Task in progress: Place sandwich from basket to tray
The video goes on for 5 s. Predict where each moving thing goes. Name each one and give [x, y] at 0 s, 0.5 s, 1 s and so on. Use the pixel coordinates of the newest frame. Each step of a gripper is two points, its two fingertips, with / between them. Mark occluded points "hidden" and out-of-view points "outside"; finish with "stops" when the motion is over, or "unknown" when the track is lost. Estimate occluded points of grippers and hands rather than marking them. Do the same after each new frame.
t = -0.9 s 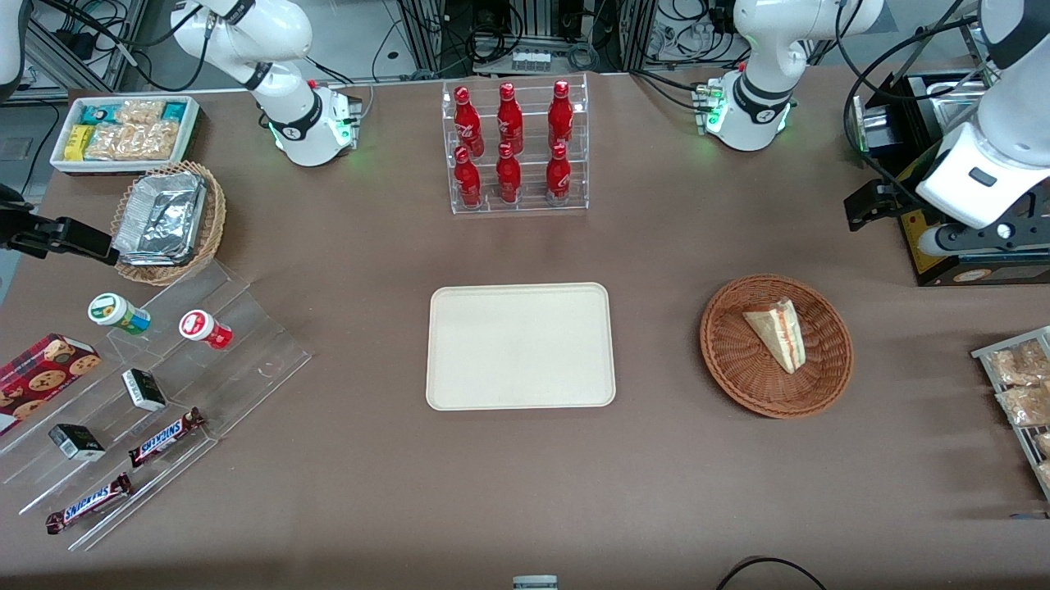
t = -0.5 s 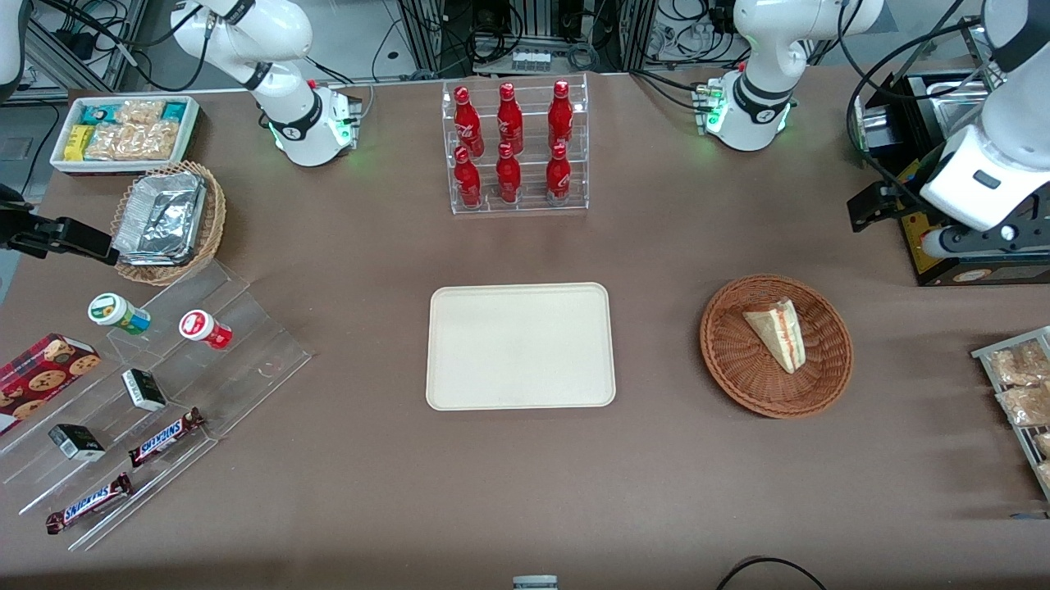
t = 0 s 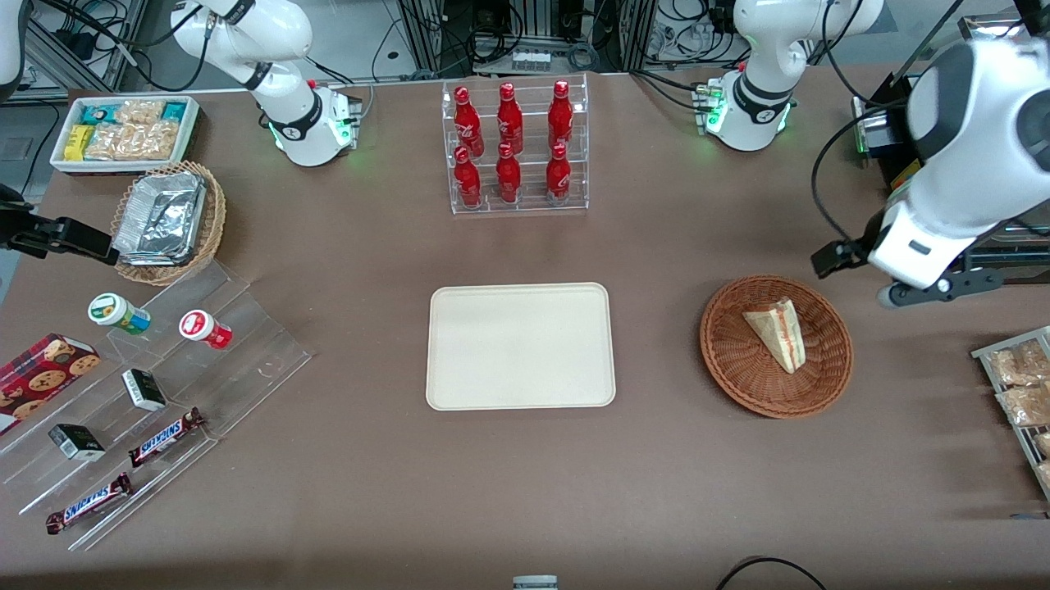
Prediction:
triangular sandwich: [778, 333] [778, 333] [778, 333] [778, 333] [778, 333] [778, 333] [768, 332] [717, 326] [615, 338] [558, 344] [542, 347]
gripper: [821, 273]/[879, 262] [788, 308]/[829, 282] [772, 305]/[813, 283] [769, 318]/[808, 297] [762, 330]/[797, 309] [768, 325]/[783, 315] [769, 316]/[777, 312] [709, 301]/[718, 299] [612, 309]/[621, 308] [554, 325]/[562, 325] [540, 329]/[548, 329]

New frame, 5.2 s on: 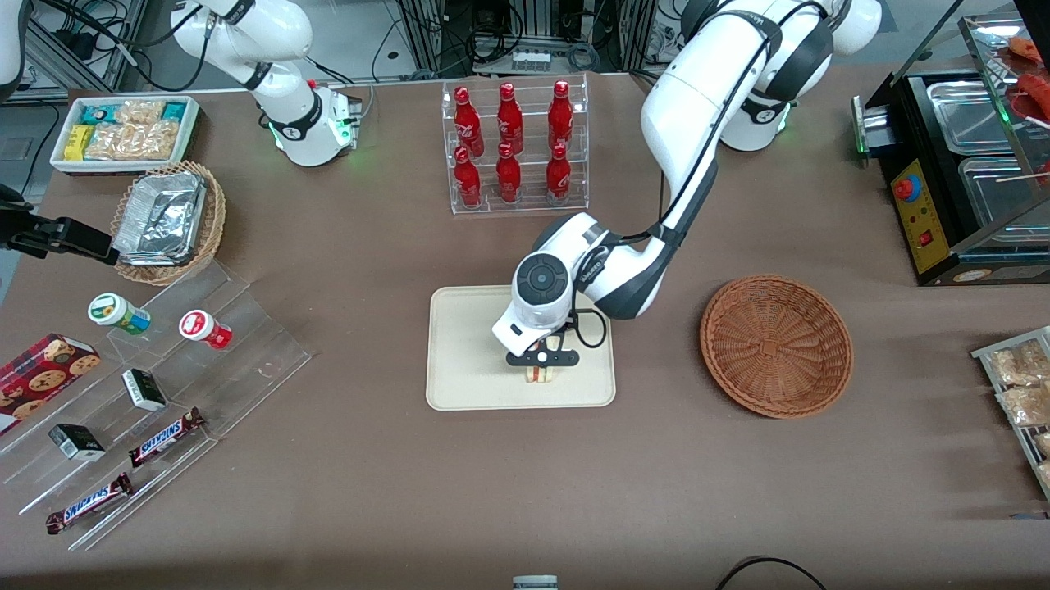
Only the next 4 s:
gripper: [539, 331]/[547, 331] [531, 331]/[553, 330] [518, 330]/[561, 328] [519, 323]/[564, 320] [545, 327]/[594, 320] [622, 351]/[677, 345] [712, 351]/[769, 341] [781, 313]/[841, 303] [850, 235]/[915, 227]

